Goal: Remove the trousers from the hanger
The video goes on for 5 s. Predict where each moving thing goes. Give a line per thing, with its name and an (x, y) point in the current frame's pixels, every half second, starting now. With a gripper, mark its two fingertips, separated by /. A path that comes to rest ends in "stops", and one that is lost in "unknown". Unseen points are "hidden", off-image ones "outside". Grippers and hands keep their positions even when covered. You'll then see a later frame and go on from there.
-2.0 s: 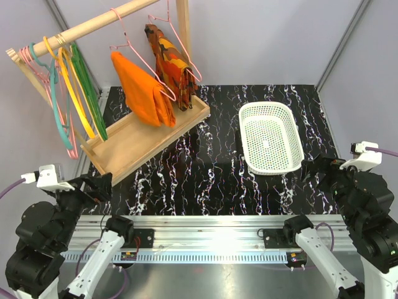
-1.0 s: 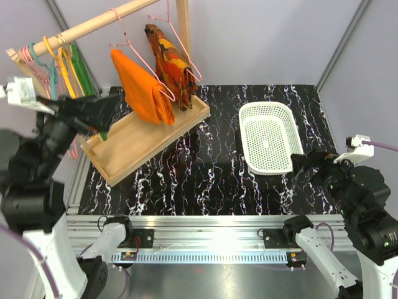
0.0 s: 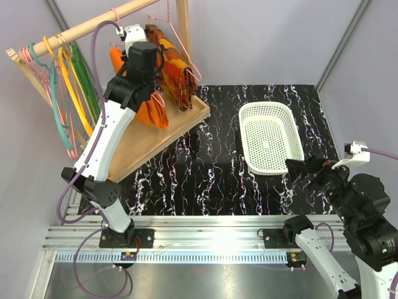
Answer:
orange trousers: (141, 93) (153, 92) (154, 88) (160, 92) (174, 122) (220, 131) (208, 125) (221, 130) (216, 133) (224, 137) (222, 139)
pink wire hanger: (133, 62) (143, 62) (145, 57) (152, 65) (170, 105) (201, 119) (217, 116) (217, 117) stops
robot's left gripper: (137, 70)/(143, 68) (139, 70)/(139, 70) (138, 56)/(138, 56) (144, 67)/(144, 67) (170, 109)/(170, 109) (200, 125)/(200, 125) (221, 121)/(221, 121) (222, 121)/(222, 121) (224, 122)/(224, 122) (228, 124)/(228, 124) (224, 122)/(224, 122)
robot's right gripper: (288, 159)/(311, 161) (286, 160)/(309, 163) (286, 163)/(309, 165) (276, 163)/(297, 161) (240, 147)/(257, 144) (225, 166)/(244, 152) (219, 162)/(240, 147) (216, 155)/(237, 140) (218, 152)/(238, 137) (221, 149)/(234, 138) (224, 142)/(226, 140)

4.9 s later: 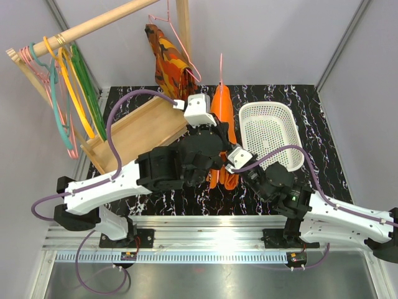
orange trousers: (223, 138) (221, 141) (215, 135) (216, 130) (218, 131) (214, 139) (224, 145) (247, 129) (277, 126) (287, 135) (294, 138)
pink wire hanger: (220, 120) (211, 117) (210, 110) (211, 105) (214, 106) (207, 113) (204, 131) (199, 142) (191, 149) (181, 152) (178, 156)
robot's left gripper: (226, 123)/(226, 123) (216, 120)/(216, 120) (215, 115)/(215, 115) (216, 111)/(216, 111) (219, 111)/(219, 111) (215, 116)/(215, 116) (202, 139)/(202, 139) (193, 155)/(193, 155) (181, 161)/(181, 161) (169, 164)/(169, 164) (167, 166)/(167, 166)
robot's right gripper: (224, 142)/(226, 140) (220, 146)/(226, 139) (217, 147)/(226, 137) (218, 143)/(226, 134) (216, 137)/(225, 128) (215, 131)/(215, 131) (233, 122)/(233, 122) (270, 85)/(270, 85) (291, 81)/(292, 81) (303, 104)/(304, 104) (318, 104)/(318, 104)

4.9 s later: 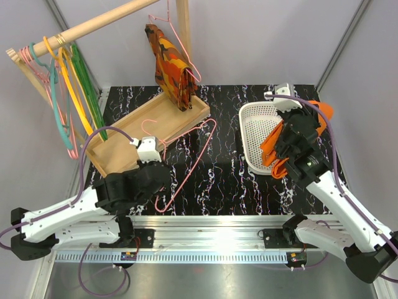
orange trousers: (294, 138) (294, 140) (271, 141) (265, 138) (264, 135) (267, 137) stops
pink wire hanger: (178, 156) (178, 158) (175, 160) (168, 160) (161, 160) (153, 154) (144, 141) (136, 113) (123, 90) (113, 70) (115, 65)
robot's left gripper: (168, 166)/(168, 166) (168, 168)/(168, 168) (167, 170)/(167, 170) (157, 172)/(157, 172) (151, 172)/(151, 172) (144, 169)/(144, 169) (135, 154)/(135, 154) (131, 128)/(131, 128) (114, 95)/(114, 95) (109, 83)/(109, 83) (110, 82)/(111, 82)
robot's right gripper: (317, 105)/(317, 105) (316, 103)/(316, 103) (278, 114)/(278, 114) (262, 116)/(271, 112) (273, 95)/(293, 100) (253, 129)/(271, 131) (255, 132)/(275, 131) (266, 100)/(289, 103) (263, 133)/(284, 131) (259, 138)/(278, 135) (258, 139)/(277, 135)

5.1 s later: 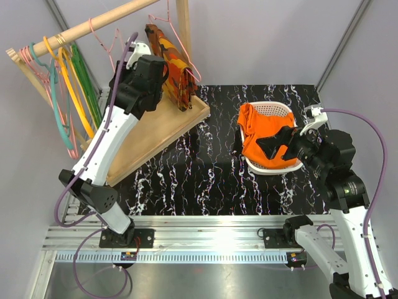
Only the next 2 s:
pink wire hanger: (116, 65) (114, 67) (114, 69) (110, 71) (109, 70)
robot's left gripper: (111, 84)/(119, 85) (114, 110)/(142, 106) (113, 153)/(138, 152) (110, 167)/(133, 167) (106, 167)/(130, 166)
robot's right gripper: (258, 140)/(277, 136) (268, 148)/(289, 146) (292, 161)/(318, 162) (295, 163)/(322, 164) (293, 159)/(320, 161)

